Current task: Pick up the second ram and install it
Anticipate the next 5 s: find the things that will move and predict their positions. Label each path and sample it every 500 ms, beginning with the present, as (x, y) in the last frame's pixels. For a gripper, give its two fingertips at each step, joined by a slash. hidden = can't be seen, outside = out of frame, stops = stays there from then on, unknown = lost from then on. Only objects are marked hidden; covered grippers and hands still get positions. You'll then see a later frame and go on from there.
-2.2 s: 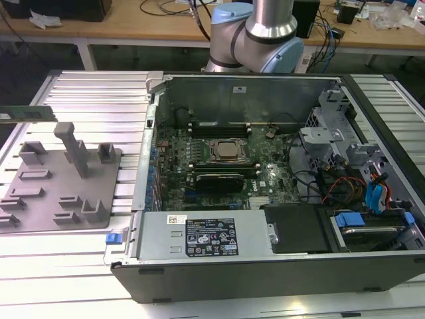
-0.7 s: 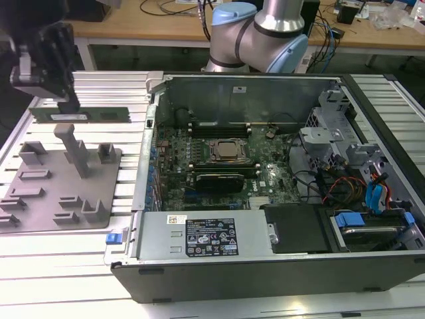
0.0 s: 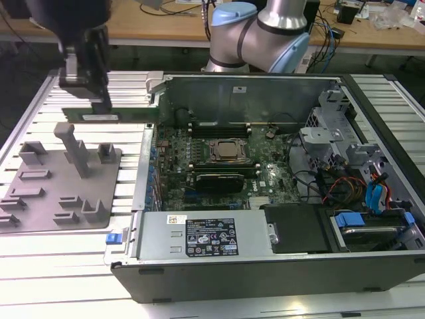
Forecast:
green RAM stick: (111, 115) (147, 116) (175, 116) (193, 117) (211, 117) (229, 117) (246, 118) (245, 122) (243, 127) (241, 132) (240, 136)
gripper: (111, 117)/(111, 117) (149, 117)/(149, 117) (186, 118)/(186, 118) (210, 118)/(210, 118) (239, 118)/(239, 118) (242, 116)/(242, 116) (240, 118)/(240, 118) (238, 124)/(238, 124) (237, 130)/(237, 130) (235, 135)/(235, 135) (234, 138)/(234, 138)

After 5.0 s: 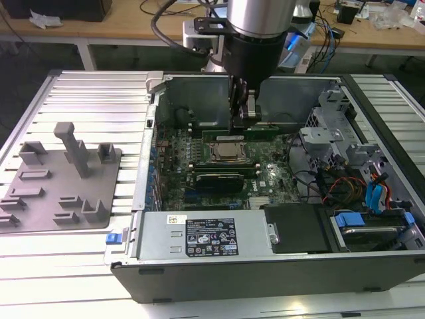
green RAM stick: (240, 136) (238, 139) (236, 142) (234, 144) (232, 146) (231, 147) (231, 142) (231, 138) (231, 139) (231, 139) (231, 142)
gripper: (234, 138)/(234, 138) (230, 142)/(230, 142) (227, 146)/(227, 146) (226, 147)/(226, 147) (225, 149)/(225, 149) (224, 151)/(224, 151) (224, 150)/(224, 150) (225, 141)/(225, 141) (225, 141)/(225, 141) (225, 141)/(225, 141) (225, 145)/(225, 145)

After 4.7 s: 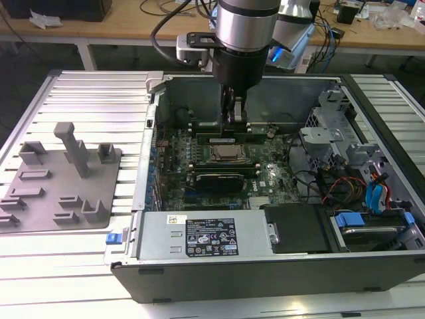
green RAM stick: (231, 139) (231, 144) (230, 148) (229, 152) (228, 156) (227, 158) (227, 159) (226, 160) stops
gripper: (225, 141)/(225, 141) (225, 148)/(225, 148) (224, 153)/(224, 153) (223, 155)/(223, 155) (222, 158)/(222, 158) (221, 160)/(221, 160) (221, 162)/(221, 162) (220, 164)/(220, 164) stops

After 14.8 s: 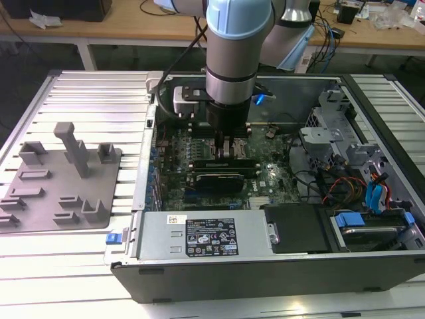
gripper: (219, 168)/(219, 168) (219, 169)/(219, 169) (219, 169)/(219, 169) (219, 168)/(219, 171) (220, 157)/(220, 160) (220, 156)/(220, 158) (220, 157)/(220, 157) (220, 157)/(220, 157) (220, 157)/(220, 157) (220, 157)/(220, 157) (228, 156)/(228, 156)

